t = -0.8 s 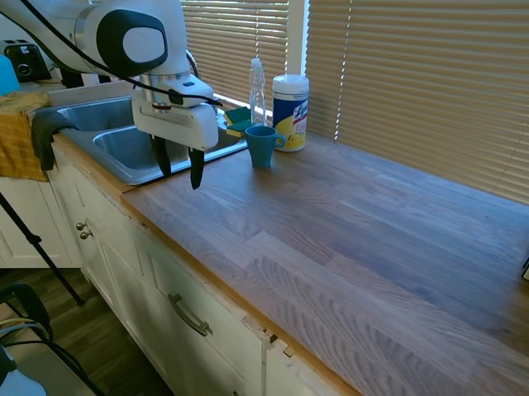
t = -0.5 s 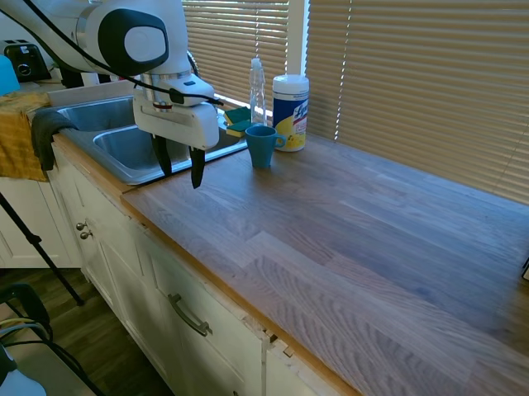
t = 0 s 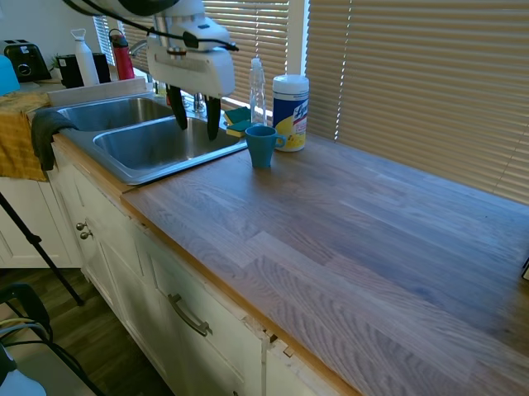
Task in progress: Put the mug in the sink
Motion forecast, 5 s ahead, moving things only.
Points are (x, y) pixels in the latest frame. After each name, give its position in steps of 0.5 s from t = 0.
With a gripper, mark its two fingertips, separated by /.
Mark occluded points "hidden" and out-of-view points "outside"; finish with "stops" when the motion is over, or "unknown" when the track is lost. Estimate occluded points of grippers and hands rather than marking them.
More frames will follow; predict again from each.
blue mug: (262, 146) (262, 146) (262, 146) (262, 146) (262, 146) (262, 146) (260, 145) (247, 140) (222, 141) (198, 141) (180, 147)
robot gripper: (184, 130)/(212, 140) (211, 111)/(234, 124) (239, 106)/(256, 120) (259, 132)/(273, 146) (262, 144)/(273, 157) (264, 148)/(270, 156) (263, 151)/(265, 154) (252, 146)/(254, 149) (227, 146)/(229, 149) (203, 146)/(205, 149) (185, 151)/(187, 153)

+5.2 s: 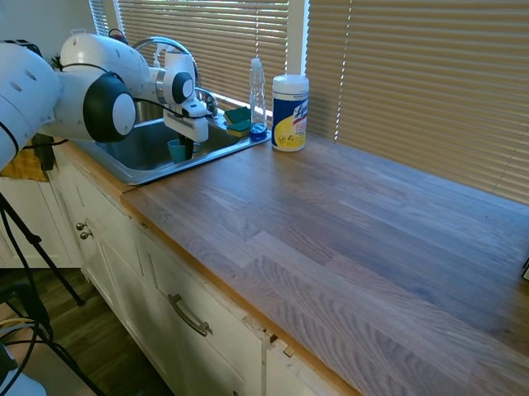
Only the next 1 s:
blue mug: (180, 154) (180, 160) (180, 167)

